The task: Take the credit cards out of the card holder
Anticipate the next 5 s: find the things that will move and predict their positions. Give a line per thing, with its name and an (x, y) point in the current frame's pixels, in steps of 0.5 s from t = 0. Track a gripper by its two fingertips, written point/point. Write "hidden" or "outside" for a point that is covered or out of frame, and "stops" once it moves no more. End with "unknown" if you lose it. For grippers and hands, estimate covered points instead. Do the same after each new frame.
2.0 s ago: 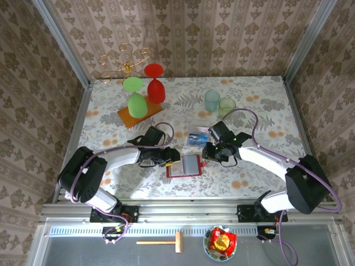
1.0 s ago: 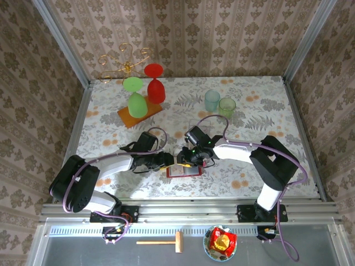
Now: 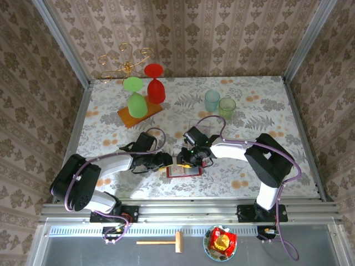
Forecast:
robot's left gripper: (166, 166)/(172, 163) (166, 166)/(172, 163) (168, 163)/(172, 161) (173, 164)/(174, 163) stops

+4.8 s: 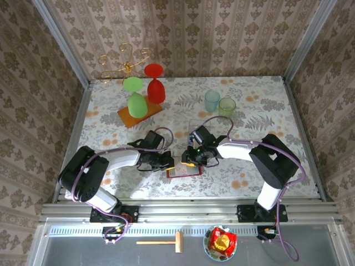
pale pink card: (181, 166) (181, 166) (182, 166) (182, 166) (182, 166) (182, 166) (183, 165) (189, 165) (189, 165) (189, 165) (192, 158)
robot's right gripper: (183, 162)/(187, 163) (183, 162)/(187, 163) (184, 162)/(187, 164) (185, 162)/(189, 163) (184, 162)/(187, 164) (184, 162)/(186, 163) (187, 162)/(187, 162) (194, 161)/(194, 161) (192, 160)/(192, 160) (190, 164)/(192, 164) (191, 161)/(192, 161)

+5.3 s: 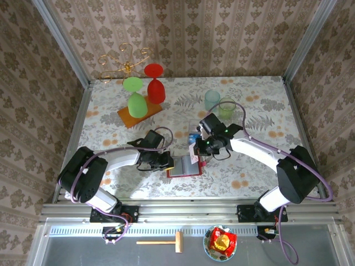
pale pink card: (194, 153) (197, 144) (199, 135) (201, 126) (200, 128) (199, 129) (199, 130) hidden hidden hidden hidden
robot's left gripper: (172, 167)/(173, 166) (172, 161)/(174, 160) (168, 160)/(171, 159) (165, 160)/(167, 159) (163, 160)/(165, 159) (163, 161)/(165, 160) (162, 161)/(164, 160) (165, 160)/(166, 159) (168, 165)/(168, 165) stops
robot's right gripper: (196, 153)/(196, 153) (205, 144)/(205, 144) (207, 128)/(207, 128) (205, 123)/(205, 123) (203, 124)/(203, 124) (201, 128)/(202, 126) (200, 124)/(202, 121) (189, 131)/(192, 128) (181, 142)/(185, 142) (178, 157)/(181, 157) (175, 165)/(180, 165)

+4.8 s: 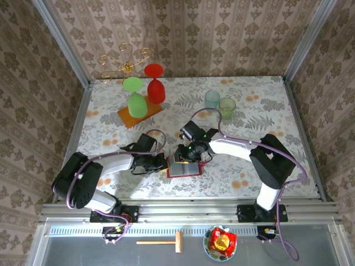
robot's left gripper: (167, 167)/(167, 167) (168, 167)/(168, 167) (167, 168)/(168, 168) (167, 168)/(168, 168) (167, 168)/(167, 168) (169, 161)/(171, 161) (172, 164)/(176, 162) (174, 164)/(177, 163) (176, 161)/(179, 160) (182, 158)/(188, 156) (188, 162)/(196, 159)
robot's right gripper: (176, 161)/(180, 161) (175, 166)/(180, 167) (176, 167)/(182, 167) (178, 167)/(184, 167) (180, 166)/(186, 167) (181, 166)/(186, 167) (181, 165)/(185, 166) (181, 164)/(184, 166) (182, 162)/(187, 164) (190, 155)/(195, 157) (202, 155)/(207, 157)

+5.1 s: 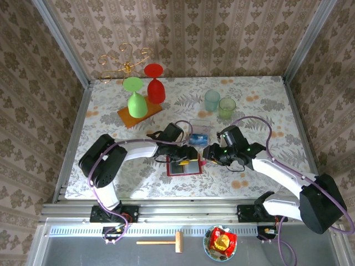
robot's left gripper: (189, 161)/(197, 159) (189, 160)/(197, 157) (177, 160)/(184, 157) (170, 164)/(176, 161) (168, 166)/(174, 163) (168, 166)/(174, 163) (168, 166)/(174, 162) (168, 166)/(174, 162) (167, 165)/(173, 162) (172, 162)/(173, 161) (172, 163)/(173, 162)
robot's right gripper: (203, 155)/(209, 158) (202, 157)/(208, 160) (193, 161)/(198, 162) (184, 160)/(187, 161) (179, 160)/(182, 161) stops

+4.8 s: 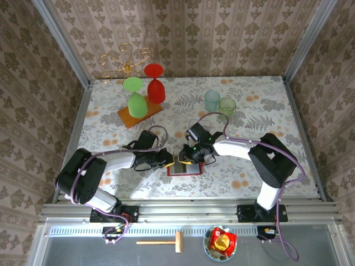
black card: (180, 164) (180, 164) (182, 164) (182, 164) (182, 164) (182, 164) (182, 164) (182, 164) (182, 164) (184, 164) (188, 163)
robot's right gripper: (180, 161)/(183, 162) (180, 162)/(184, 163) (181, 163)/(185, 164) (183, 163)/(187, 164) (184, 161)/(188, 162) (185, 162)/(189, 163) (186, 162)/(189, 163) (185, 163)/(188, 164) (185, 163)/(187, 164) (188, 162)/(189, 162) (192, 161)/(193, 161)

